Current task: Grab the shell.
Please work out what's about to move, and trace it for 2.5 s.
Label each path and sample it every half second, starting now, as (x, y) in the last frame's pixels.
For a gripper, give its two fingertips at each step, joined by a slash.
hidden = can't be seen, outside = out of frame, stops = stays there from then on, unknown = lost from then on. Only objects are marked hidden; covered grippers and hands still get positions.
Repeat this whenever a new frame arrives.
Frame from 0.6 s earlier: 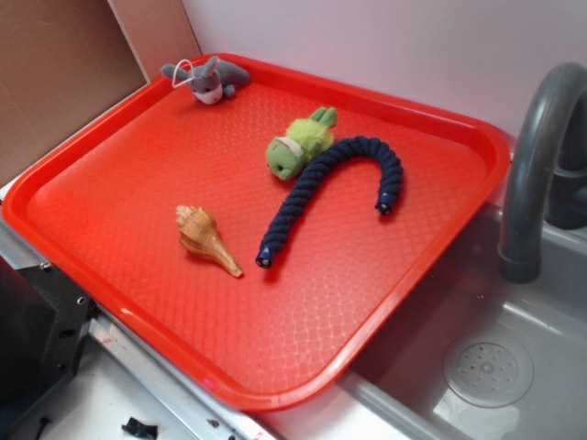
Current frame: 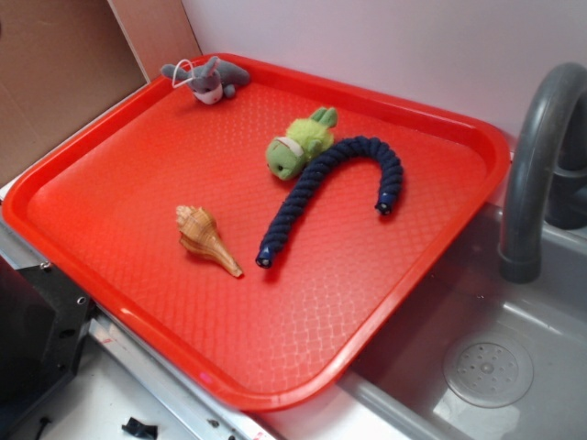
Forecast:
robot's right gripper: outside (82, 31)/(61, 80) (152, 72)/(101, 126) (195, 133)/(155, 192) (230, 197)/(191, 248) (238, 214)/(198, 262)

